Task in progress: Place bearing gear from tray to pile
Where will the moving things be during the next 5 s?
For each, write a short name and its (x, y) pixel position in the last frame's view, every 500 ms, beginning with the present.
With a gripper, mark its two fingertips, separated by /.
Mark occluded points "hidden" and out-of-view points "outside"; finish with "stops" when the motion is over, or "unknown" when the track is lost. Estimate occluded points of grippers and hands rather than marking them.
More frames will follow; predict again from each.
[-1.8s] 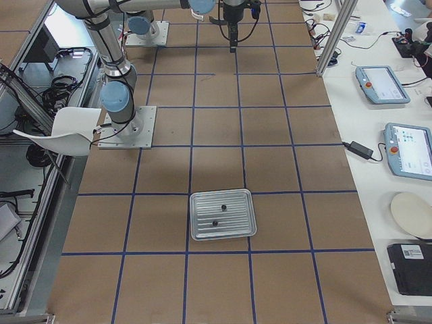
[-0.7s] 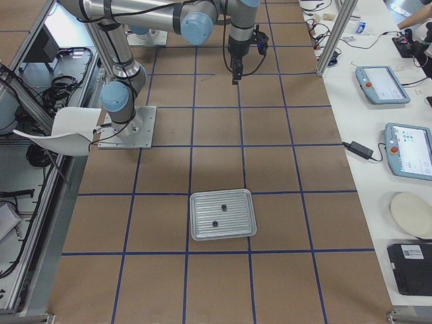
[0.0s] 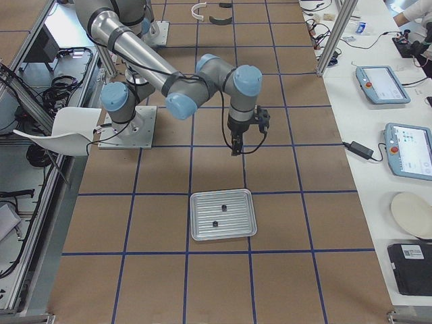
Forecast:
small black bearing gear: (224, 207) (224, 207) (224, 207) (224, 207) (224, 207) (224, 207) (226, 195) (232, 157) (238, 118) (232, 86) (223, 71)
robot's right gripper: (234, 136)/(234, 155) (229, 182)/(232, 203) (227, 197)/(229, 215) (224, 199)/(226, 213) (224, 202)/(226, 211) (225, 204)/(226, 210) (225, 205)/(226, 210) (234, 176)/(235, 181) (242, 118)/(242, 122) (234, 79)/(234, 82) (221, 64)/(221, 67)

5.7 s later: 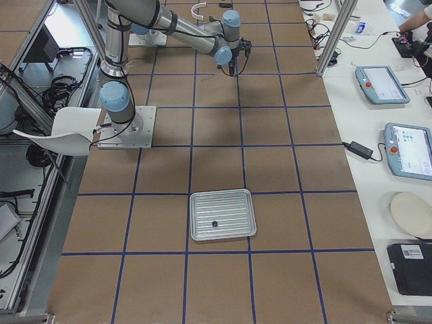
small black bearing gear: (219, 66) hidden hidden (219, 66) (219, 66) (219, 66) (219, 66) (219, 66) (227, 53) (235, 41) hidden
small black bearing gear: (215, 223) (215, 223) (215, 223) (215, 223) hidden hidden hidden (216, 229) (218, 224) (223, 205) (232, 163)
robot's left gripper: outside (223, 6)/(223, 14) (218, 30)/(218, 39) (217, 46)/(217, 54) (220, 54)/(219, 63) (219, 59)/(218, 66) (221, 60)/(220, 66) (220, 63)/(220, 66) (225, 57)/(224, 59) (240, 26)/(240, 28) (240, 2)/(240, 4)
robot's right gripper: (237, 69)/(237, 81) (252, 104)/(253, 117) (246, 143)/(249, 159) (224, 186)/(226, 206) (213, 207)/(217, 227) (213, 213)/(217, 230) (215, 218)/(218, 232) (214, 220)/(217, 230) (214, 221)/(216, 227) (224, 194)/(225, 199) (242, 145)/(242, 149)

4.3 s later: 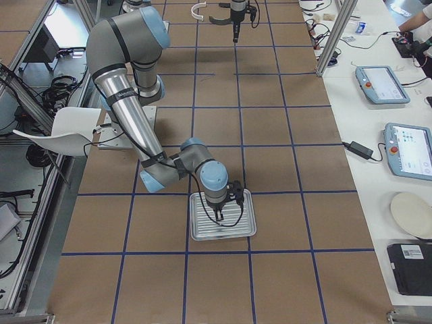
small black bearing gear: (220, 219) (229, 177) (238, 135) (241, 101) (229, 83) (219, 67) stops
robot's left gripper: (235, 38)/(235, 40) (242, 8)/(242, 10) outside (226, 4)/(226, 5) (222, 11)/(222, 12) (221, 12)/(221, 14) (222, 9)/(222, 12) outside/(232, 3) (242, 1)/(243, 9) (236, 27)/(237, 35) (226, 49)/(226, 58)
robot's right gripper: (218, 210)/(219, 215) (236, 161)/(237, 166) (245, 114)/(246, 118) (233, 75)/(233, 78) (219, 63)/(220, 66) (223, 59)/(225, 67) (239, 54)/(242, 66) (240, 45)/(245, 58) (242, 40)/(245, 54) (238, 39)/(240, 53) (232, 40)/(233, 54)

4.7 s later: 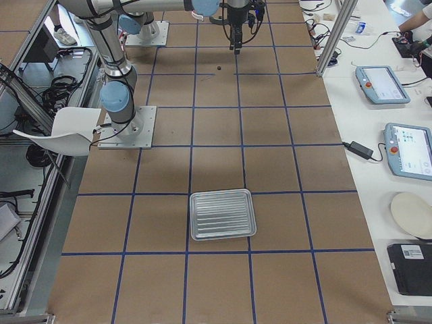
robot's left gripper: (230, 40)/(230, 49) (224, 53)/(224, 62) (221, 57)/(221, 66) (220, 60)/(220, 68) (220, 62)/(220, 68) (219, 63)/(219, 68) (223, 60)/(223, 63) (236, 33)/(237, 35) (236, 3)/(236, 5) outside (222, 3)/(222, 4)

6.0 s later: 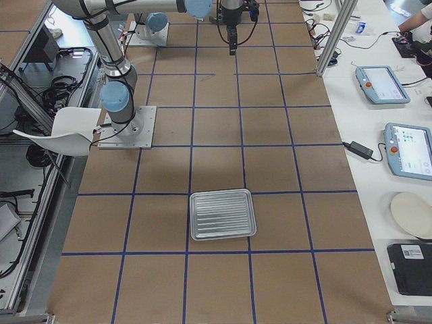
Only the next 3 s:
robot's left gripper: (218, 9)/(218, 10) (219, 10)/(219, 11) (219, 10)/(219, 12) outside/(225, 5) outside outside outside

